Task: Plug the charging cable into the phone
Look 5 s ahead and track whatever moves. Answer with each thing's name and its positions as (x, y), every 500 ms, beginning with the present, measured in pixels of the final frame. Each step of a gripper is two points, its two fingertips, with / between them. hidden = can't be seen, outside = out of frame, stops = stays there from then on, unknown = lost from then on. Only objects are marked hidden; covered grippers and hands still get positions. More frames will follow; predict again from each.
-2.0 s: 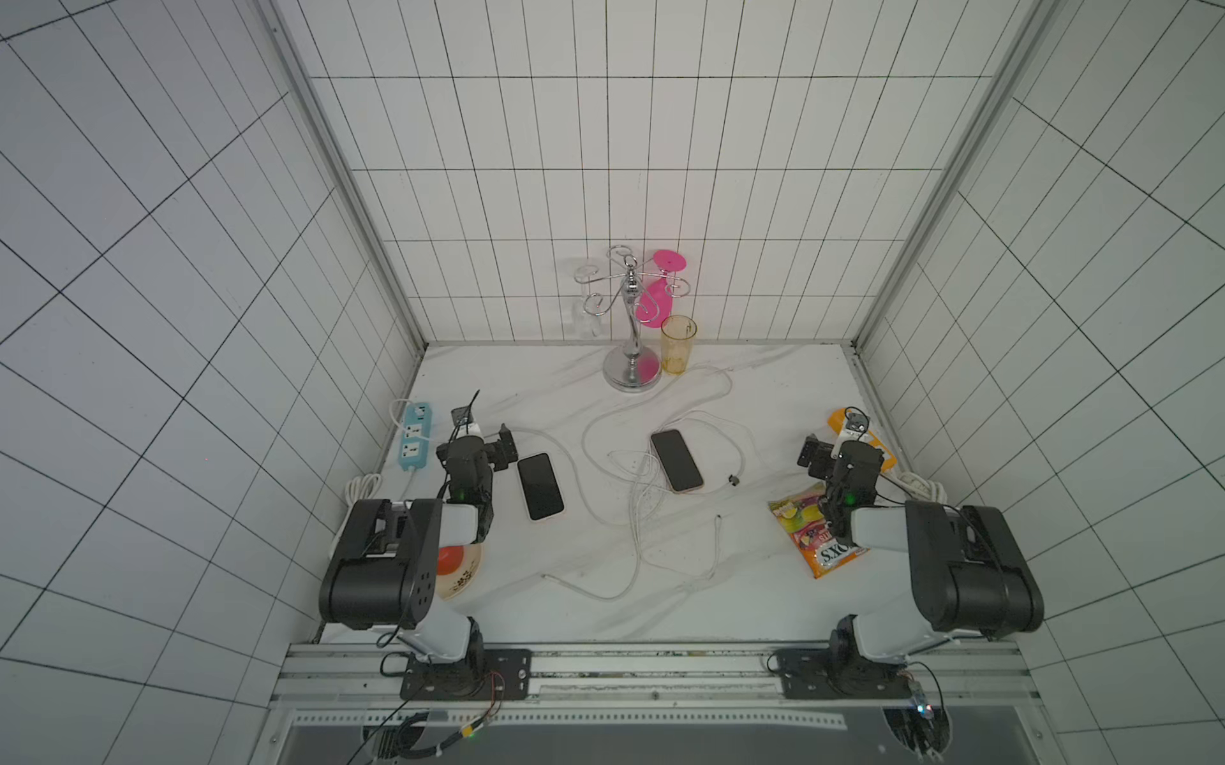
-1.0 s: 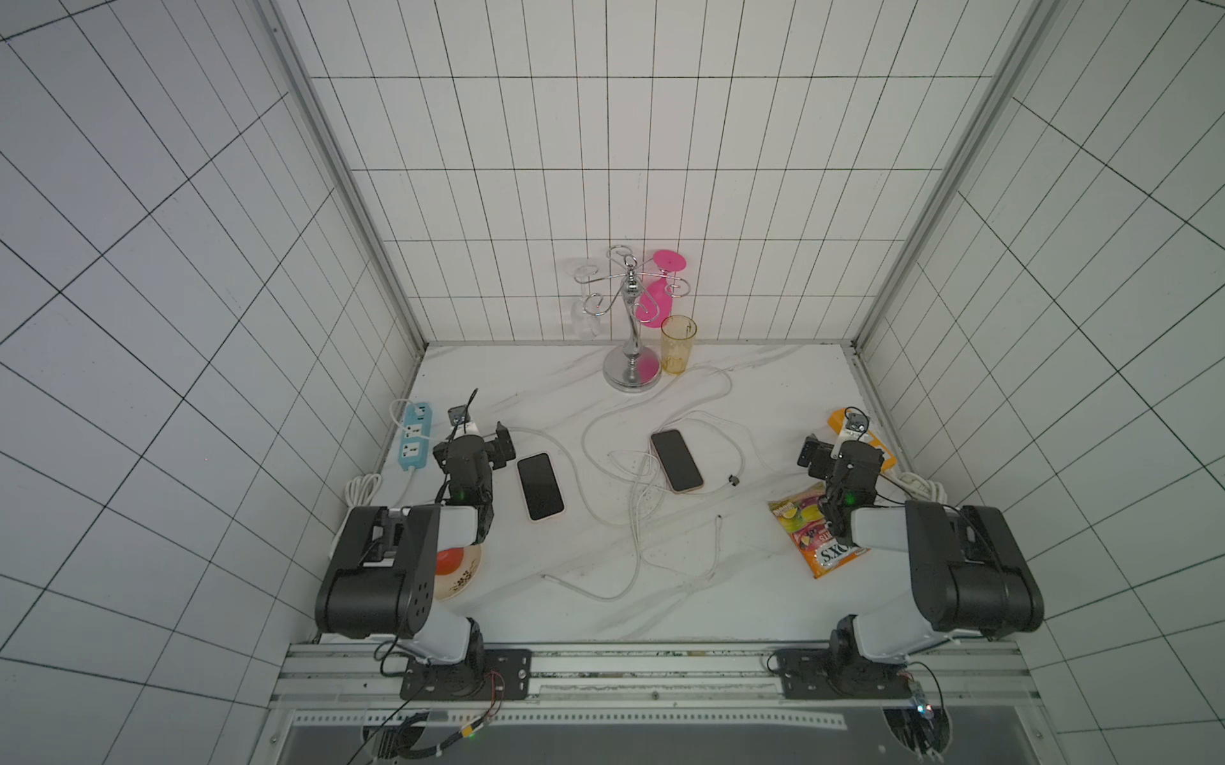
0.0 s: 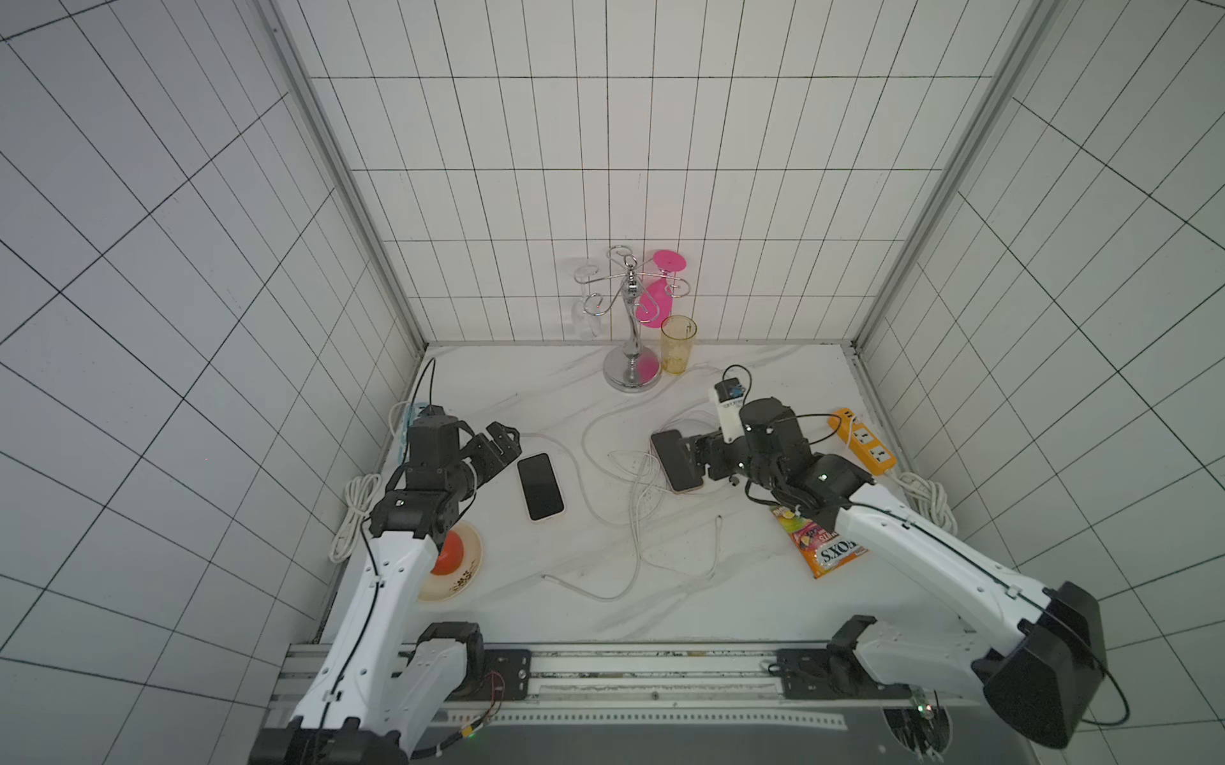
white charging cable: (605, 524) (605, 524) (605, 524) (606, 522) (622, 494) (626, 491) (630, 488) stops
robot's left gripper: (480, 464)/(516, 434) (482, 505)/(517, 469) (474, 512)/(509, 474) (476, 514)/(510, 477) (550, 486)/(574, 469) (604, 475)/(617, 473) (609, 480)/(620, 479) (619, 479)/(626, 478) (616, 478)/(624, 476) (608, 469)/(623, 458) (635, 476)/(652, 464)
robot's right gripper: (681, 442)/(720, 431) (576, 586)/(600, 547) (565, 589)/(584, 557) (577, 572)/(578, 570) (628, 500)/(630, 499) (630, 512)/(630, 511) (636, 504)/(636, 504) (635, 503)/(635, 503) (637, 506)/(637, 506) (659, 496)/(660, 495) (664, 498)/(665, 497)

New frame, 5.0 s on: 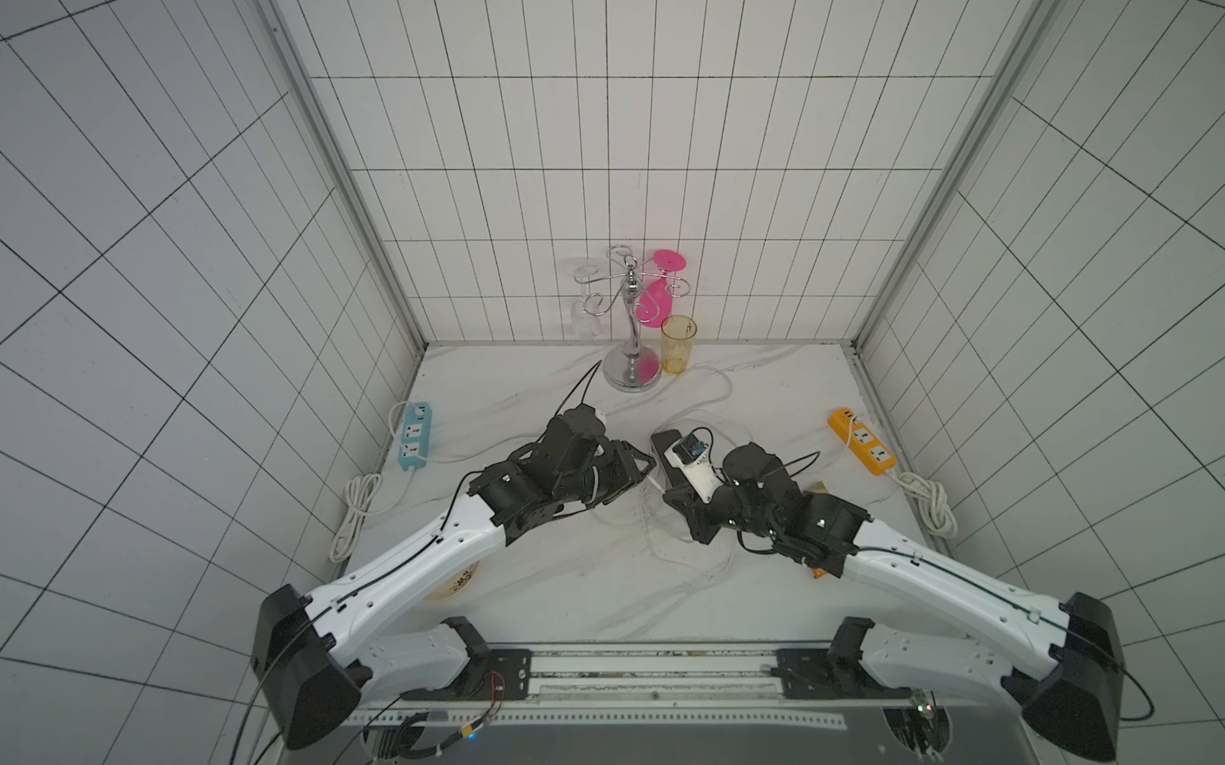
robot's left gripper: (636, 474)/(653, 462) (633, 481)/(648, 470) (645, 479)/(655, 472) (648, 478)/(652, 475) (649, 471)/(651, 470) (645, 484)/(646, 485) (647, 490)/(648, 491) (650, 492)/(651, 493) (650, 492)/(651, 493) (619, 474)/(647, 482) (512, 481)/(554, 452)
robot's right gripper: (663, 499)/(665, 498) (664, 501)/(665, 499) (662, 504)/(663, 502) (663, 502)/(665, 501) (653, 517)/(672, 488) (649, 522)/(652, 503) (649, 514)/(650, 505) stops

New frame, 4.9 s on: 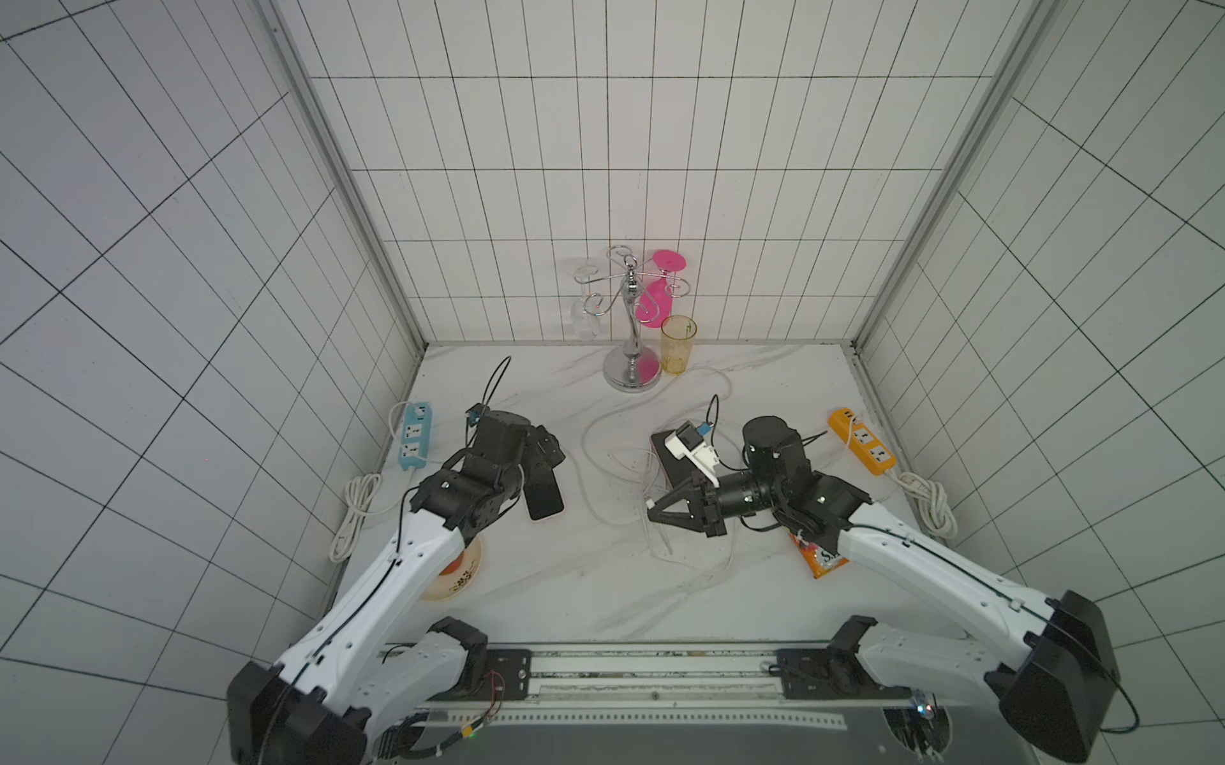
black phone: (540, 486) (540, 486) (540, 486) (540, 486) (543, 484) (559, 472) (584, 469) stops
robot's left gripper: (514, 471)/(555, 442) (512, 487)/(556, 467) (521, 494)/(563, 476) (521, 490)/(559, 474) (524, 486)/(556, 474) (535, 470)/(568, 455) (562, 460)/(596, 439) stops
robot's right gripper: (648, 515)/(649, 513) (650, 514)/(650, 513) (651, 517)/(651, 515) (651, 519)/(651, 517) (651, 519)/(652, 518) (649, 517)/(650, 515) (626, 529)/(628, 527) (614, 524)/(616, 523) stops

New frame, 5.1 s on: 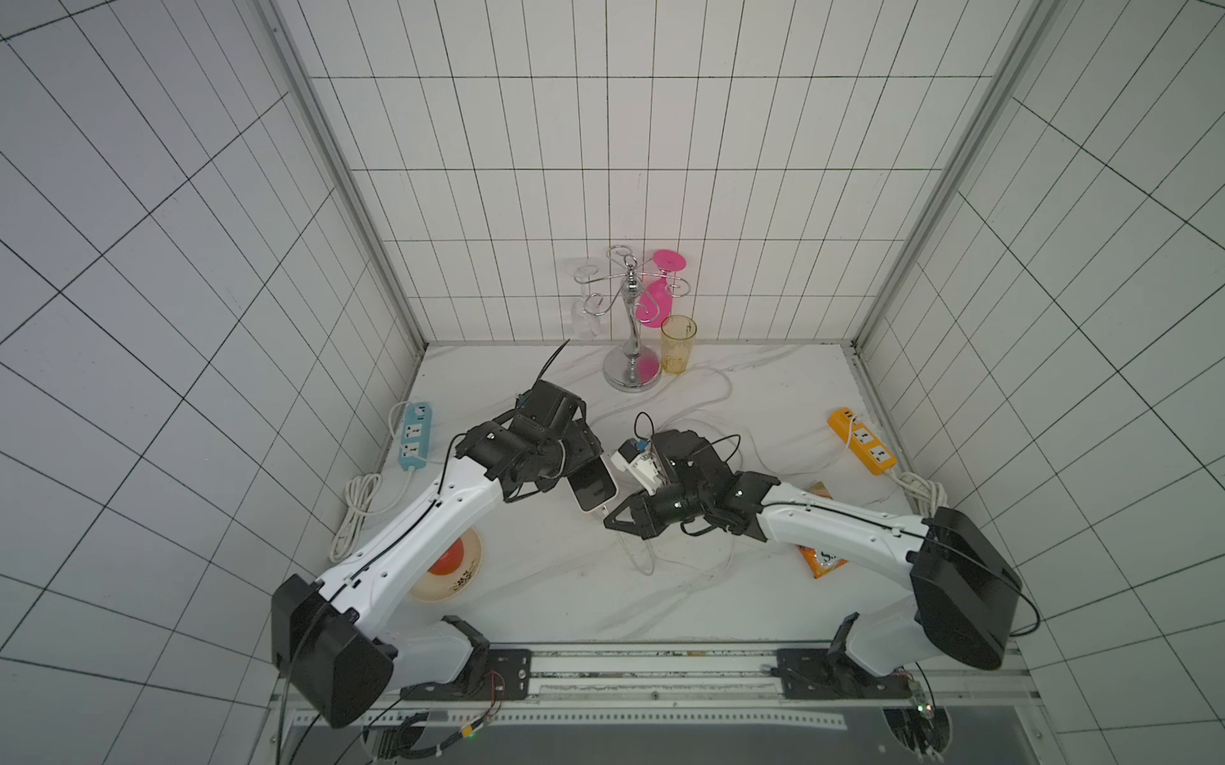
black phone: (584, 474) (584, 475) (584, 478) (584, 479) (585, 481) (587, 480) (588, 480) (589, 482) (590, 479) (586, 484) (568, 495)
robot's left gripper: (564, 467)/(596, 444) (564, 466)/(596, 444) (562, 470)/(595, 448) (562, 474)/(595, 451) (565, 474)/(597, 452) (568, 474)/(600, 451) (569, 475)/(600, 452) (570, 477)/(601, 453) (571, 474)/(601, 451) (567, 478)/(596, 453) (549, 492)/(580, 469)
robot's right gripper: (604, 525)/(606, 524) (604, 529)/(606, 528) (604, 528)/(605, 527) (604, 528)/(606, 527) (603, 529)/(605, 527) (608, 522)/(610, 521) (608, 522)/(610, 521) (609, 522)/(610, 521) (610, 518)/(612, 517) (608, 505)/(616, 499) (637, 503)/(648, 494)

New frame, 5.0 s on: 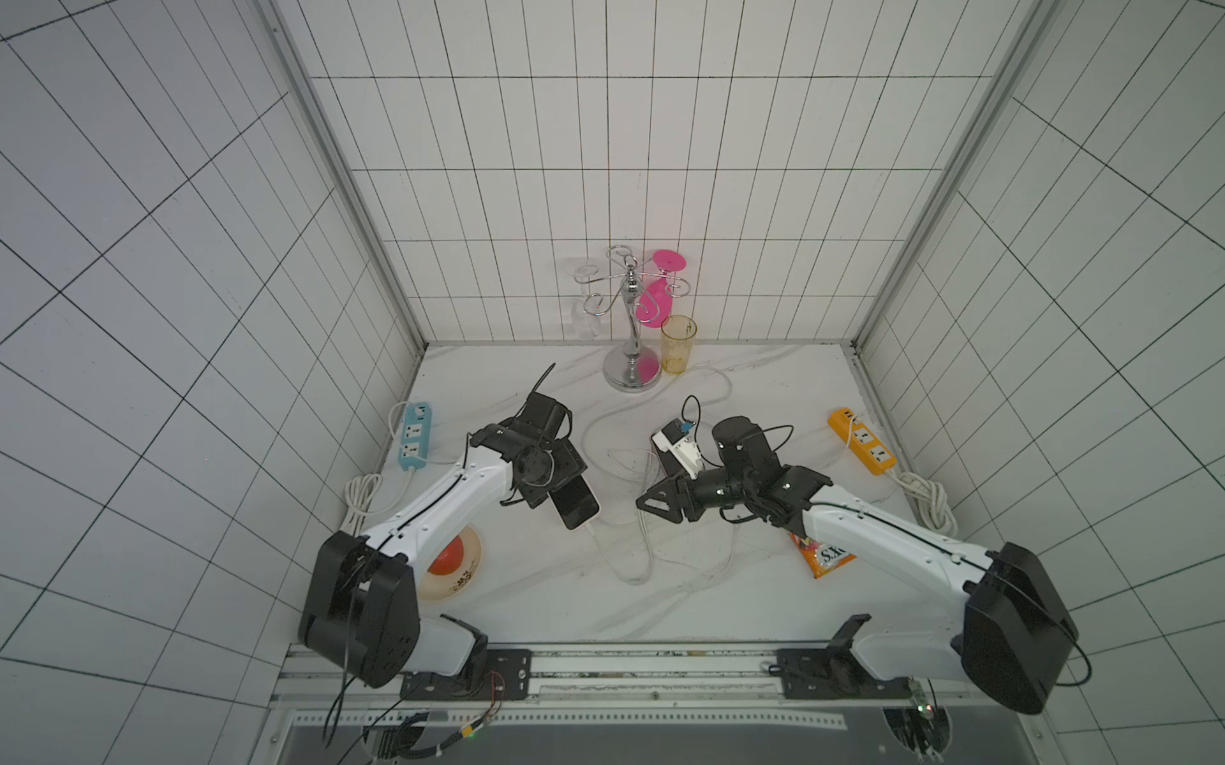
white charging cable: (672, 520) (672, 520) (672, 520) (672, 520) (672, 520) (672, 520) (671, 518) (670, 513) (668, 501) (668, 492) (666, 490)
robot's left gripper: (549, 492)/(580, 469) (540, 517)/(571, 498) (532, 515)/(572, 492) (523, 470)/(566, 444) (532, 486)/(575, 463) (533, 486)/(576, 462) (539, 484)/(582, 461) (556, 481)/(597, 462) (585, 474)/(621, 465) (659, 488)/(690, 500) (693, 475)/(718, 501)
robot's right gripper: (637, 503)/(648, 494) (648, 505)/(661, 496) (653, 506)/(669, 495) (705, 472)/(729, 475) (724, 512)/(747, 518) (717, 526)/(741, 532) (722, 529)/(733, 532) (717, 507)/(719, 507) (715, 472)/(717, 472) (712, 456)/(713, 456) (704, 457)/(705, 456)

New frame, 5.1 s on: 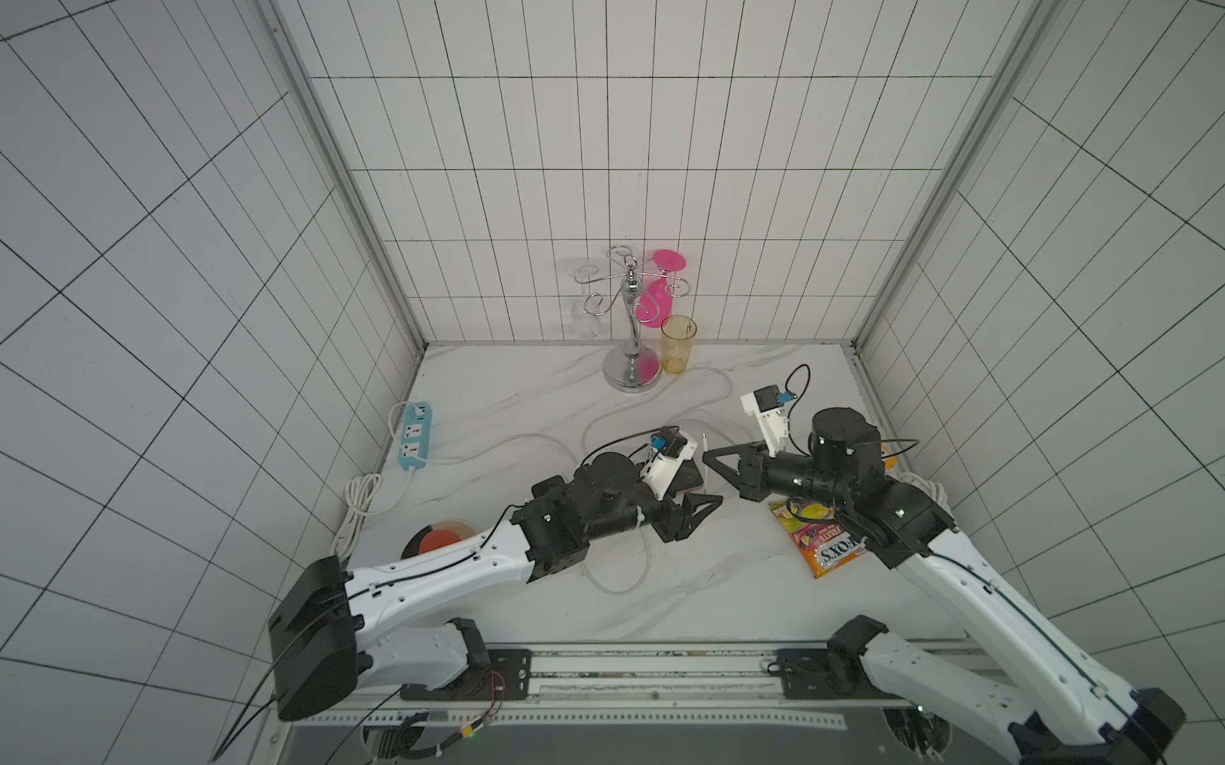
robot's left gripper: (696, 474)/(719, 499) (708, 472)/(713, 477) (704, 473)/(705, 474) (697, 471)/(699, 472) (696, 473)/(698, 474) (693, 470)/(703, 478) (662, 463)/(696, 487) (637, 454)/(665, 482) (608, 424)/(648, 411) (660, 445)/(703, 438) (651, 456)/(692, 449)
robot's right gripper: (704, 457)/(705, 456) (701, 459)/(702, 459) (703, 454)/(718, 451) (690, 463)/(707, 460) (687, 457)/(699, 456) (688, 457)/(690, 457) (690, 462)/(692, 461) (681, 504)/(681, 502) (700, 490)/(701, 488) (712, 503)/(714, 502) (711, 504)/(712, 503)

